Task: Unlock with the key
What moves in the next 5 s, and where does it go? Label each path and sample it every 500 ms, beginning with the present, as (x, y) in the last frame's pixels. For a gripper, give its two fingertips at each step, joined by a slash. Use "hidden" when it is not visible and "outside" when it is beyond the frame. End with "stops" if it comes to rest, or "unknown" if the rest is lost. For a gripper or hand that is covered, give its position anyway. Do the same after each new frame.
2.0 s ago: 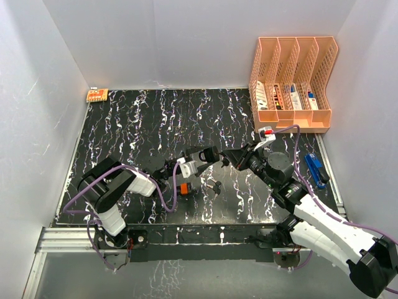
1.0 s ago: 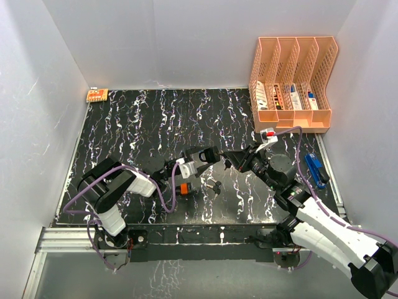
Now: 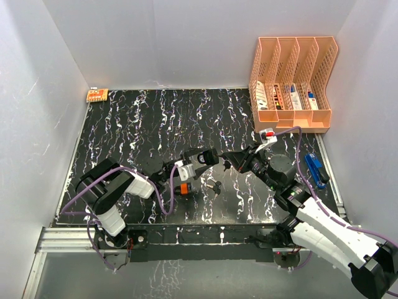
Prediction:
black padlock: (208, 157) (207, 158) (203, 154) (200, 154) (199, 154) (198, 154) (198, 155) (200, 157) (201, 160) stops
black-headed keys on a ring: (226, 161) (224, 161) (223, 157) (223, 155) (223, 154) (223, 152) (223, 154) (220, 155) (218, 158) (219, 160) (220, 161)
left gripper: (206, 149)/(210, 164) (204, 150)/(209, 165) (201, 148)/(206, 161) (199, 148)/(204, 160) (198, 148)/(203, 161) (197, 149)/(202, 161) (197, 149)/(203, 162) (198, 151)/(203, 165) stops

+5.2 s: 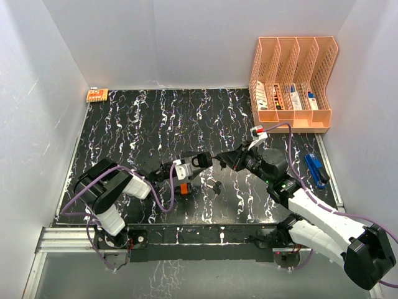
black padlock: (202, 160) (203, 160) (203, 157) (201, 154) (200, 154) (201, 153) (202, 153) (203, 153) stops
black-headed keys on a ring: (220, 161) (219, 162) (218, 159) (216, 155) (215, 154) (214, 153) (214, 153) (214, 153) (215, 153) stops
left gripper: (200, 153)/(205, 168) (201, 152)/(205, 167) (202, 150)/(206, 164) (201, 148)/(205, 161) (201, 148)/(205, 161) (202, 147)/(206, 159) stops
right gripper: (217, 154)/(218, 158) (217, 155)/(217, 158) (215, 152)/(215, 155) (212, 148)/(213, 151) (211, 148)/(211, 151) (211, 146)/(212, 149) (210, 146)/(211, 149) (210, 145)/(212, 149) (210, 145)/(212, 149) (211, 144)/(215, 151) (211, 143)/(217, 152)

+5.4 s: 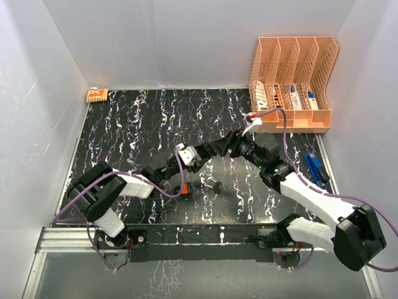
left gripper: (203, 145)/(210, 158) (204, 146)/(210, 159) (204, 147)/(210, 160) (205, 148)/(210, 161) (205, 149)/(210, 162) (205, 149)/(210, 162) (205, 150)/(210, 163) (206, 150)/(211, 162) (206, 150)/(211, 162) (207, 147)/(212, 158) (206, 141)/(212, 149)
right gripper: (212, 143)/(220, 154) (211, 144)/(218, 155) (209, 145)/(216, 156) (208, 146)/(215, 156) (208, 147)/(214, 155) (209, 147)/(214, 154) (210, 147)/(213, 153) (210, 147)/(213, 152) (211, 147)/(213, 151) (211, 144)/(213, 148) (211, 136)/(213, 140)

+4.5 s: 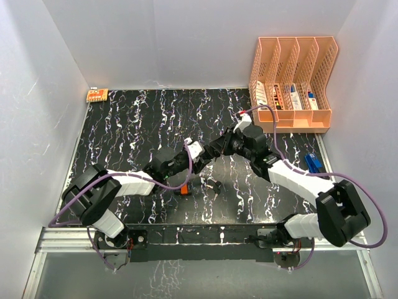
black padlock: (206, 153) (205, 146) (206, 144) (203, 143) (191, 138) (192, 137) (194, 136) (194, 137) (192, 136) (187, 134) (181, 127)
black-headed keys on a ring: (216, 151) (215, 143) (216, 141) (209, 139) (194, 127) (197, 126) (198, 125) (198, 126) (195, 126) (190, 124) (185, 119)
left gripper: (207, 147)/(212, 158) (206, 141)/(212, 150) (208, 138)/(214, 147) (205, 137)/(210, 143) (189, 131)/(195, 132) (190, 129)/(197, 131) (191, 128)/(199, 130) (192, 128)/(199, 132) (190, 127)/(196, 133) (186, 126)/(193, 132) (179, 124)/(188, 126)
right gripper: (211, 144)/(213, 148) (211, 136)/(213, 140) (215, 130)/(218, 136) (220, 123)/(224, 133) (225, 138)/(231, 147) (213, 146)/(222, 154) (204, 150)/(214, 158) (198, 148)/(207, 155) (199, 144)/(208, 152) (205, 138)/(213, 147) (212, 137)/(221, 148)

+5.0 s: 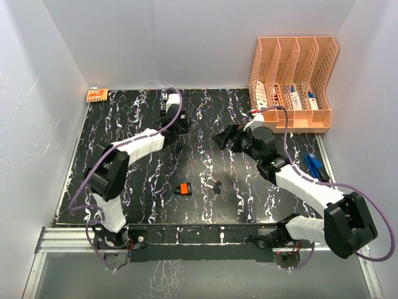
black-headed keys on a ring: (215, 188) (215, 188) (215, 188) (215, 188) (215, 188) (215, 188) (215, 187) (213, 182) (212, 171) (211, 161) (209, 162)
left gripper: (178, 123)/(188, 126) (176, 126)/(188, 129) (174, 130)/(192, 131) (175, 111)/(183, 134) (177, 138)/(187, 152) (177, 140)/(187, 153) (177, 141)/(189, 153) (179, 143)/(193, 154) (185, 150)/(196, 160) (190, 156)/(199, 166) (197, 158)/(203, 168)
right gripper: (212, 138)/(222, 149) (216, 142)/(224, 153) (218, 146)/(225, 158) (210, 178)/(217, 184) (210, 186)/(217, 193) (212, 186)/(217, 193) (214, 186)/(216, 189) (213, 178)/(215, 181) (212, 167)/(214, 171) (210, 157)/(212, 160) (209, 159)/(210, 162)

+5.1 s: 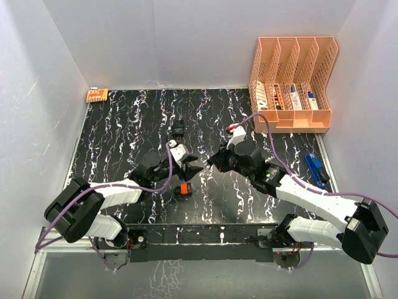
left gripper: (198, 158)/(203, 168) (201, 161)/(205, 170) (203, 160)/(205, 166) (204, 162)/(204, 165) (204, 164)/(204, 167) (205, 165)/(205, 167) (206, 165)/(206, 168) (206, 166)/(206, 168) (206, 165)/(206, 167) (207, 164)/(207, 166) (210, 164)/(210, 167)
right gripper: (208, 159)/(210, 163) (208, 160)/(210, 163) (207, 160)/(209, 163) (207, 160)/(209, 163) (207, 160)/(209, 163) (207, 160)/(209, 163) (207, 160)/(209, 163) (208, 160)/(210, 163) (208, 161)/(210, 164) (210, 158)/(216, 166) (215, 155)/(225, 167)

